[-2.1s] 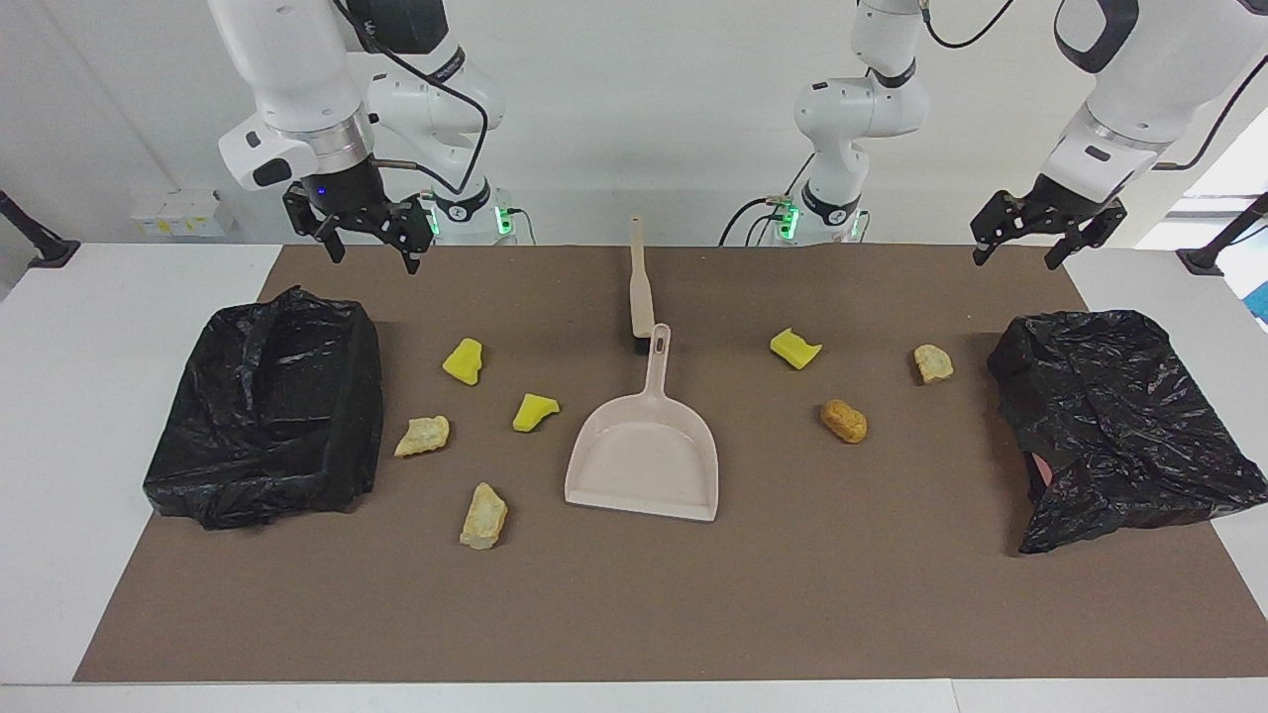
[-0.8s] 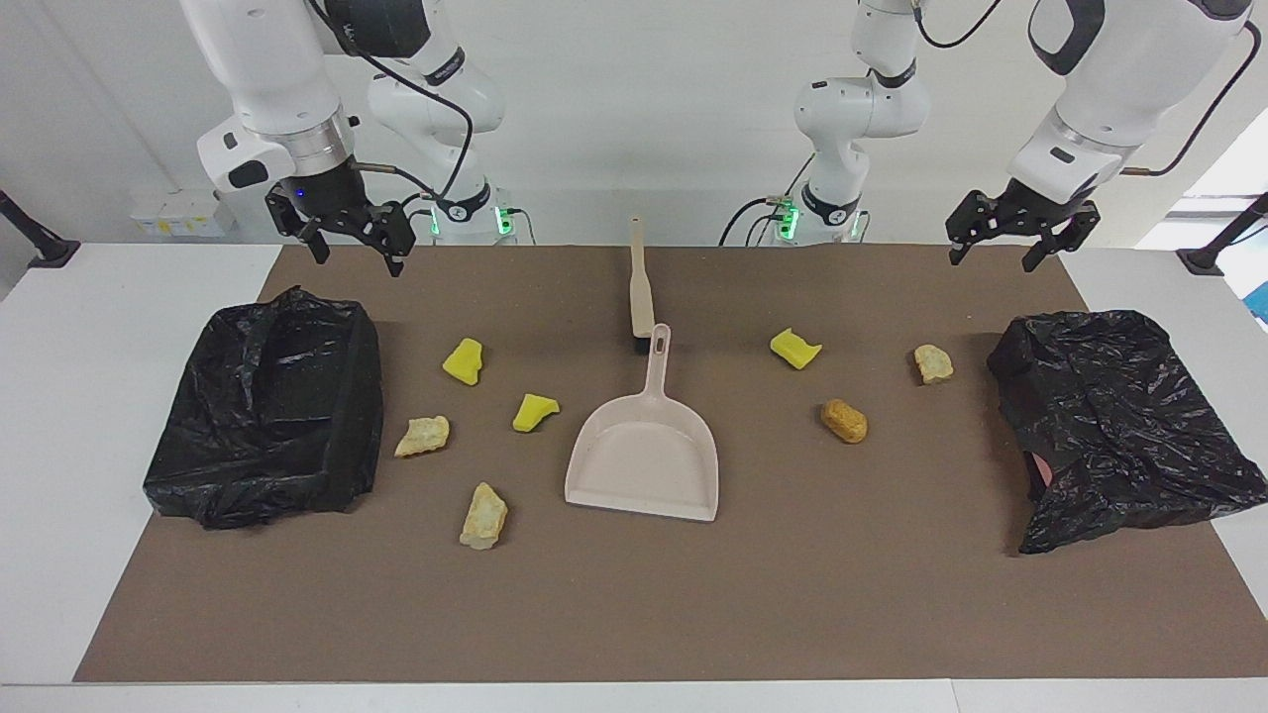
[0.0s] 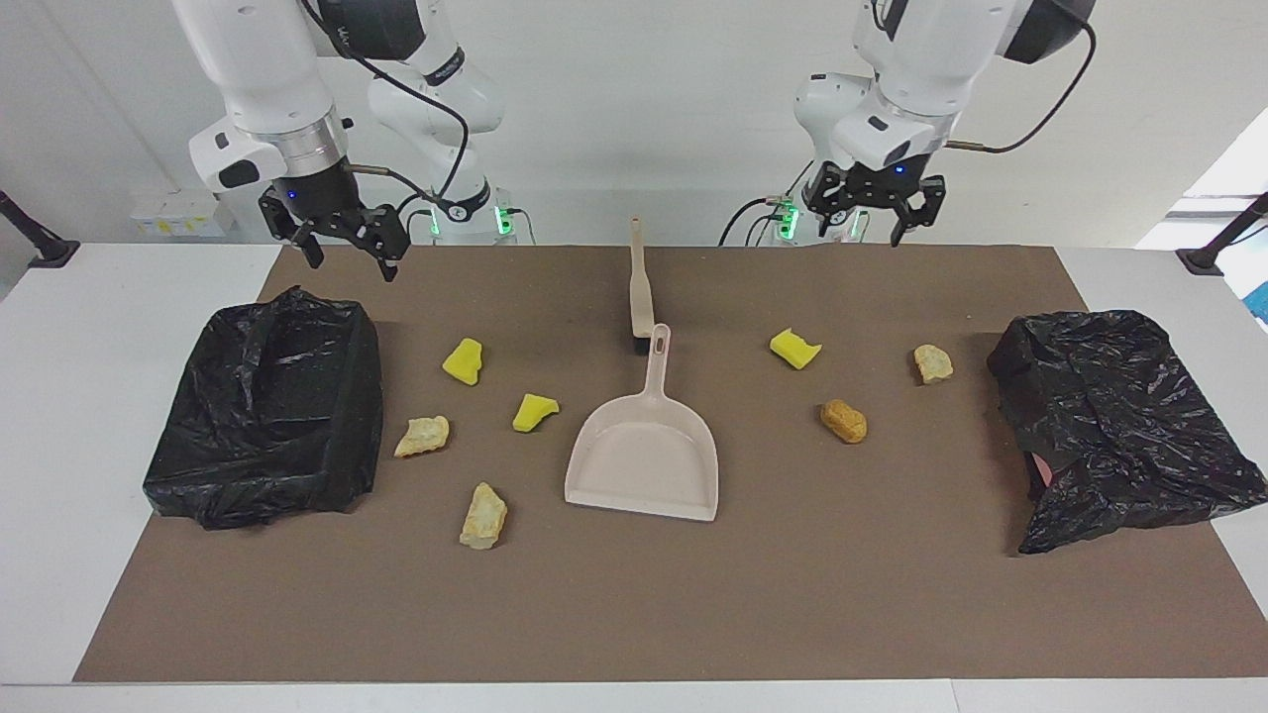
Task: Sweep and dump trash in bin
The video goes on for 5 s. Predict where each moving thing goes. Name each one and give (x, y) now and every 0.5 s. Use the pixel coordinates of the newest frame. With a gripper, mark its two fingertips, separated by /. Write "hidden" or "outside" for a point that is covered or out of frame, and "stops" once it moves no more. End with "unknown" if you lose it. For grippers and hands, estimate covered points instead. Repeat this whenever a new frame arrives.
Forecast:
beige dustpan: (644, 448) (644, 448) (644, 448) (644, 448) (644, 448) (644, 448) (646, 448) (650, 446) (640, 456) (644, 427) (633, 400)
beige hand brush: (640, 291) (640, 291) (640, 291) hidden hidden hidden hidden hidden (709, 317) (796, 362) (905, 381)
robot's left gripper: (830, 234)/(896, 242) (721, 219)/(781, 226) (679, 247)/(731, 254) (636, 248)/(683, 256) (616, 247)/(661, 254) (621, 251)/(657, 256) (634, 258)/(646, 260) (661, 270)/(674, 269) (714, 289)/(728, 287) (807, 324)/(822, 324) (889, 329)/(904, 328)
robot's right gripper: (322, 263)/(390, 276) (376, 306)/(444, 316) (518, 365)/(582, 373) (596, 374)/(656, 380) (638, 383)/(694, 387) (633, 382)/(680, 388) (648, 384)/(666, 386) (637, 380)/(656, 379) (588, 389)/(605, 382) (570, 386)/(580, 372) (569, 393)/(570, 377)

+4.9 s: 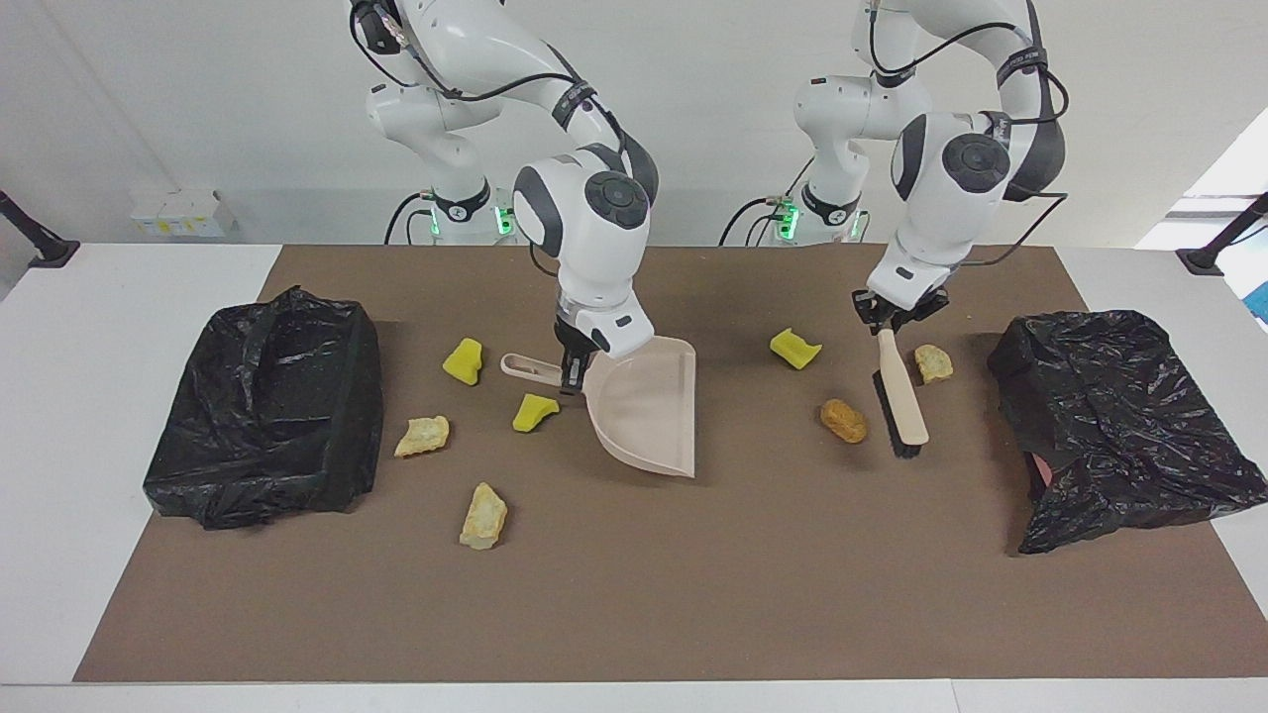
beige dustpan: (632, 400) (642, 396) (652, 400) (659, 404) stops
beige hand brush: (896, 384) (959, 362) (971, 337) (928, 338) (879, 359) (828, 364) (709, 349) (727, 343) (761, 305) (775, 283) (761, 296)
yellow sponge piece: (795, 349) (795, 349) (795, 349) (795, 349) (795, 349) (791, 347) (759, 341) stops
pale bread piece: (933, 362) (933, 362) (933, 362) (909, 373) (863, 391) (807, 398) (676, 380) stops
orange-brown nugget: (844, 420) (844, 420) (844, 420) (844, 420) (842, 422) (810, 434) (795, 442) stops
robot's left gripper: (878, 330)/(894, 329) (939, 305)/(953, 301) (941, 284)/(955, 280) (900, 297)/(913, 293) (842, 322)/(856, 319) (783, 323)/(797, 324) (707, 305)/(721, 308) (700, 298)/(712, 295) (727, 267)/(737, 260) (733, 250)/(743, 242) (712, 290)/(721, 282)
robot's right gripper: (568, 392)/(570, 376) (581, 402)/(580, 386) (590, 406)/(589, 390) (597, 400)/(597, 386) stops

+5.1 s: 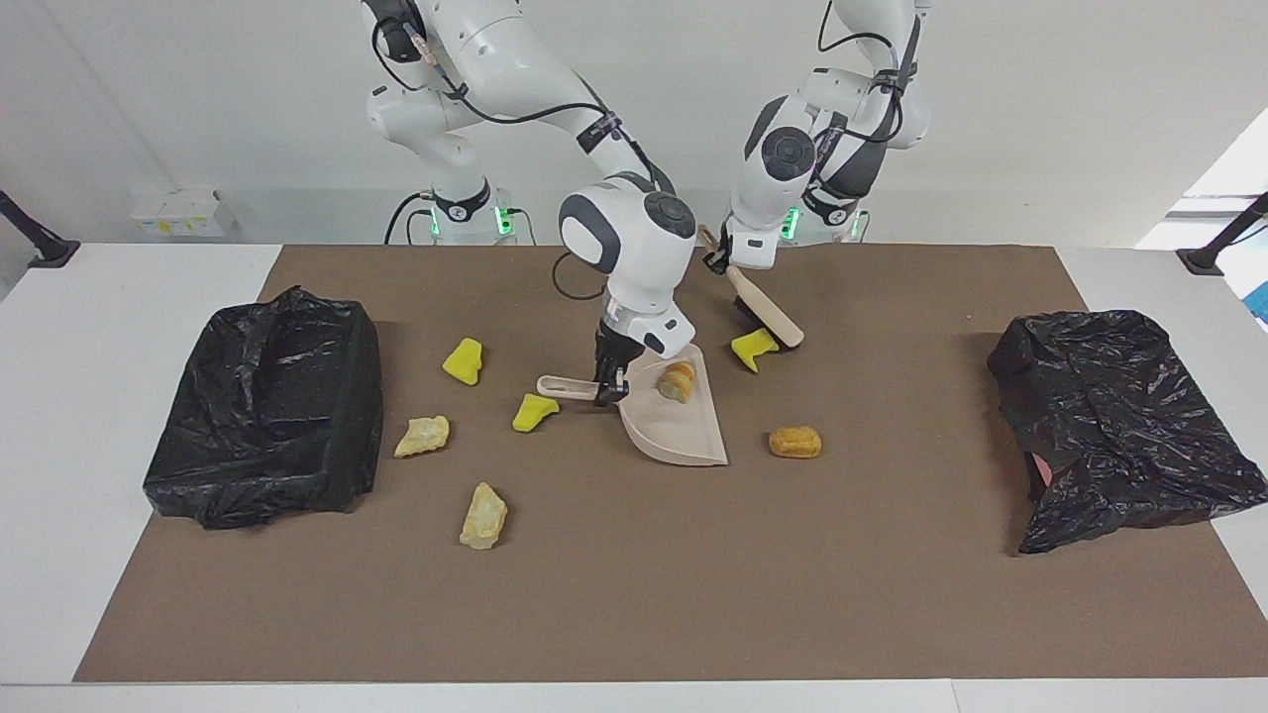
beige dustpan: (664, 406) (664, 406) (664, 406) (659, 408) (645, 422) (640, 438) (638, 440) (638, 441) (618, 461) (481, 418) (287, 356)
beige hand brush: (759, 299) (717, 356) (749, 362) (836, 394) (834, 416) (733, 391) (689, 384) (735, 389) (777, 374) (721, 311) (699, 291)
yellow sponge piece: (753, 347) (689, 380) (684, 386) (680, 389) (669, 405) (662, 425) (626, 448) (624, 449) (604, 471) (468, 428) (275, 370)
pale bread piece: (678, 382) (656, 378) (652, 376) (650, 380) (642, 394) (639, 408) (634, 408) (631, 411) (610, 430) (485, 382) (297, 325)
orange-brown nugget: (795, 442) (795, 442) (795, 442) (795, 442) (783, 439) (705, 425) (658, 422) (656, 424) (640, 442) (515, 396) (329, 337)
robot's left gripper: (708, 295)/(718, 288) (687, 314)/(699, 312) (731, 321)/(744, 318) (824, 347)/(839, 344) (820, 369)/(835, 370) (720, 342)/(734, 345) (682, 336)/(695, 339) (752, 340)/(766, 341) (746, 306)/(760, 306) (702, 255)/(716, 254) (682, 259)/(695, 258)
robot's right gripper: (600, 404)/(598, 390) (600, 404)/(598, 390) (600, 405)/(598, 391) (599, 407)/(597, 392) (579, 416)/(580, 401) (573, 431)/(575, 416) (573, 432)/(575, 417) (572, 446)/(573, 431) (503, 460)/(505, 443) (362, 398)/(369, 379) (202, 356)/(210, 338)

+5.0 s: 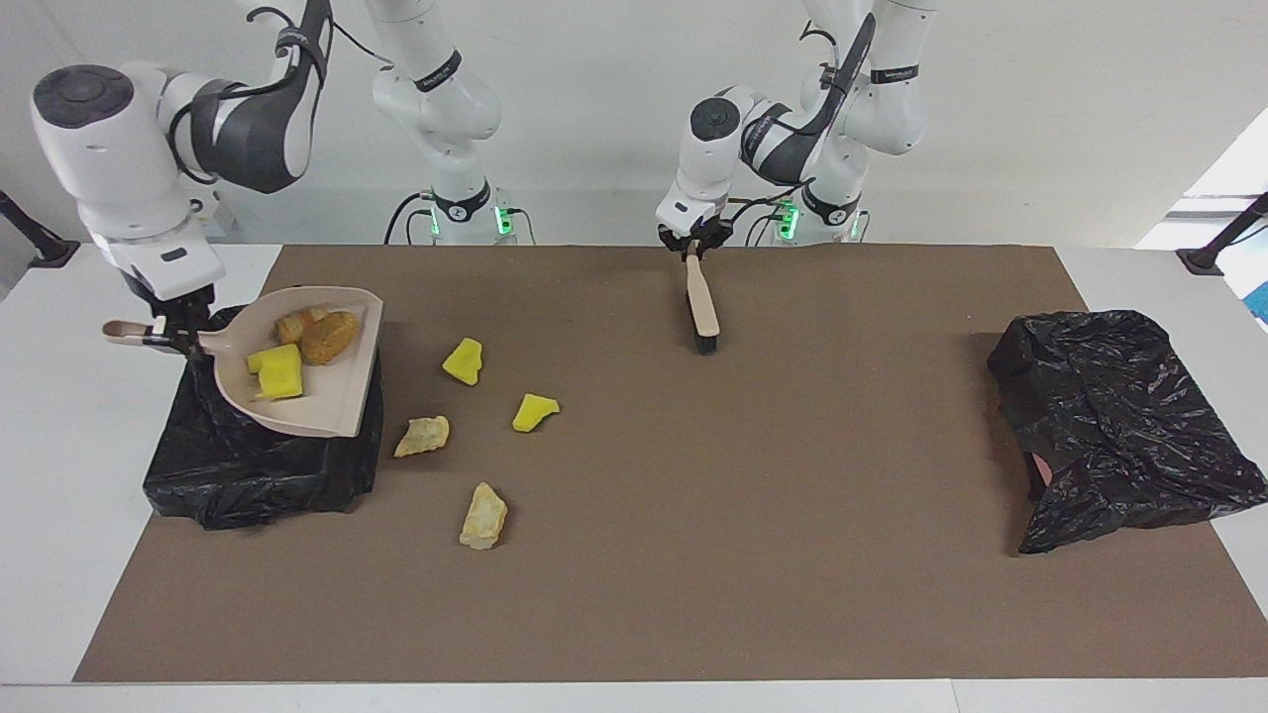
beige dustpan: (287, 356) (226, 362) (224, 362) (231, 376) (205, 339) (196, 325) (237, 331) (325, 362) (426, 404) (550, 464) (667, 478)
yellow sponge piece: (275, 370) (216, 374) (214, 374) (250, 386) (281, 397) (262, 440) stops
pale bread piece: (297, 325) (236, 335) (232, 335) (293, 352) (310, 361) (309, 364) (309, 364) hidden (309, 364) stops
orange-brown nugget: (329, 337) (271, 345) (267, 345) (316, 384) (316, 395) stops
robot's left gripper: (682, 259)/(695, 258) (677, 278)/(722, 272) (720, 334)/(769, 331) (846, 365)/(900, 372) (942, 358)/(1003, 366) (999, 317)/(1065, 317) (995, 260)/(1062, 259) (984, 255)/(1049, 254) (981, 255)/(1046, 254) (976, 255)/(1041, 255) (972, 269)/(1036, 269)
robot's right gripper: (202, 356)/(210, 338) (131, 359)/(137, 343) (146, 362)/(152, 345) (132, 319)/(141, 302) (134, 279)/(144, 261) (110, 260)/(121, 243) (165, 264)/(180, 250) (284, 317)/(303, 307) (442, 370)/(462, 363) (565, 400)/(586, 399) (661, 410)/(681, 410)

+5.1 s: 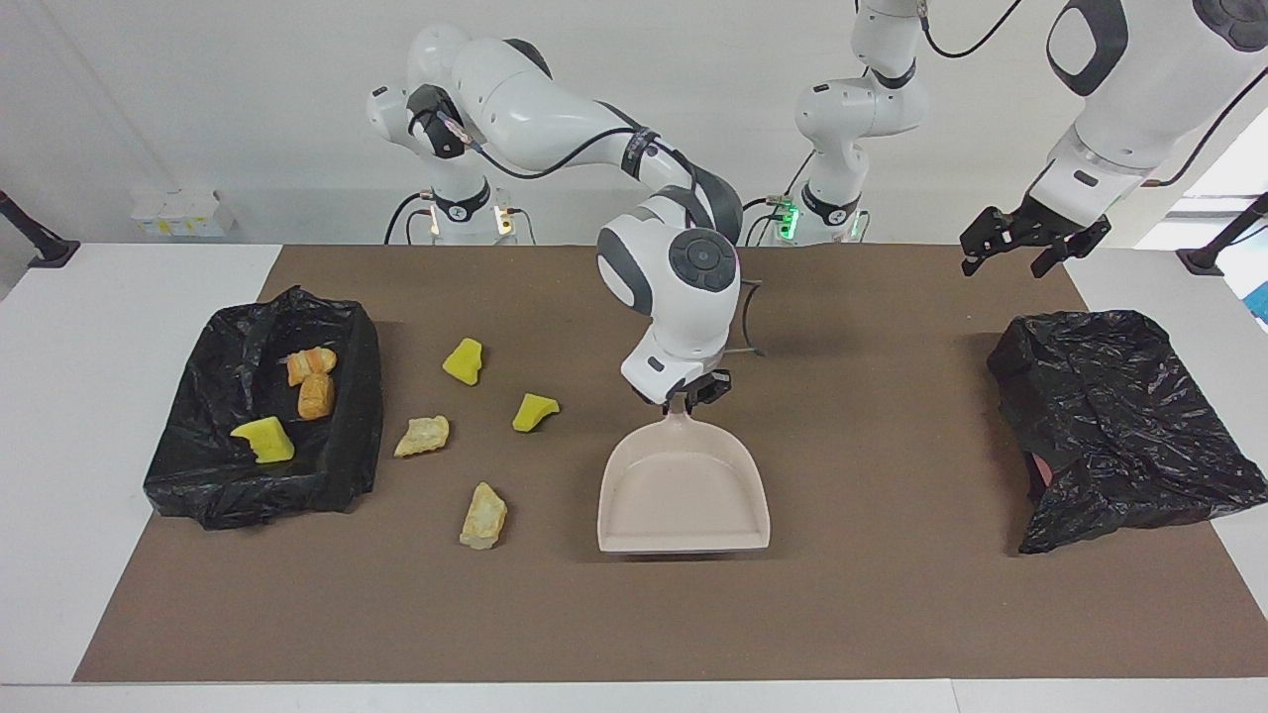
beige dustpan: (684, 479) (699, 478) (716, 480) stops
beige hand brush: hidden hidden hidden hidden (699, 291) (699, 291) (699, 291) (699, 291) (699, 291) (690, 290) (646, 290)
robot's left gripper: (970, 270)/(1035, 271) (963, 273)/(1029, 276) (964, 276)/(1031, 279) (964, 276)/(1031, 279) (939, 283)/(1006, 289) (866, 306)/(932, 317) (760, 336)/(820, 348) (693, 374)/(748, 382) (678, 390)/(731, 395) (693, 395)/(725, 398) (714, 395)/(733, 397)
robot's right gripper: (668, 409)/(688, 409) (694, 414)/(713, 414) (690, 412)/(735, 410) (688, 388)/(741, 385) (681, 303)/(738, 303) (669, 261)/(718, 259) (664, 242)/(709, 238) (665, 245)/(706, 241) (670, 247)/(699, 245) (678, 248)/(690, 247) (658, 244)/(671, 247)

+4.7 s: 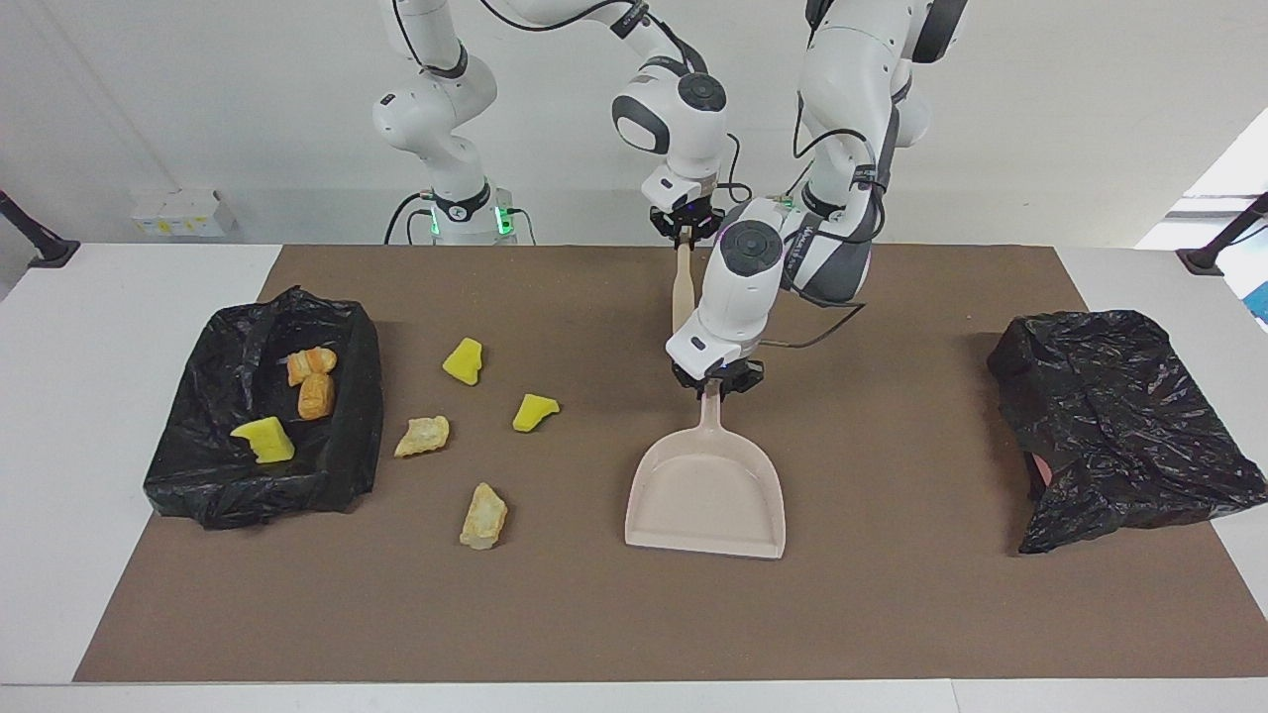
beige dustpan: (707, 483) (721, 487) (703, 467) (688, 433) (668, 408) (649, 400) (646, 400) (644, 402) (642, 407) stops
beige hand brush: (684, 289) (618, 291) (530, 287) (490, 291) (464, 301) (482, 334) (520, 370) (577, 353) (583, 351) (518, 369) (450, 372)
yellow sponge piece: (464, 360) (464, 360) (464, 360) (464, 360) (464, 360) (486, 382) (526, 415) (600, 404) (634, 403) (624, 412) (622, 414)
yellow sponge piece: (535, 412) (535, 412) (535, 412) (535, 412) (535, 412) (541, 415) (559, 422) (620, 422) (657, 429) stops
robot's left gripper: (702, 396)/(720, 398) (731, 394)/(750, 399) (775, 398)/(788, 412) (776, 390)/(781, 406) (736, 366)/(740, 381) (728, 361)/(734, 375) (727, 360)/(733, 374) (725, 362)/(731, 377) stops
robot's right gripper: (678, 247)/(691, 247) (622, 242)/(634, 246) (540, 236)/(552, 244) (503, 243)/(514, 250) (488, 262)/(499, 268) (517, 297)/(529, 303) (543, 319)/(556, 323) (588, 288)/(602, 289) (589, 292)/(602, 290) (513, 307)/(528, 307) (461, 308)/(475, 314)

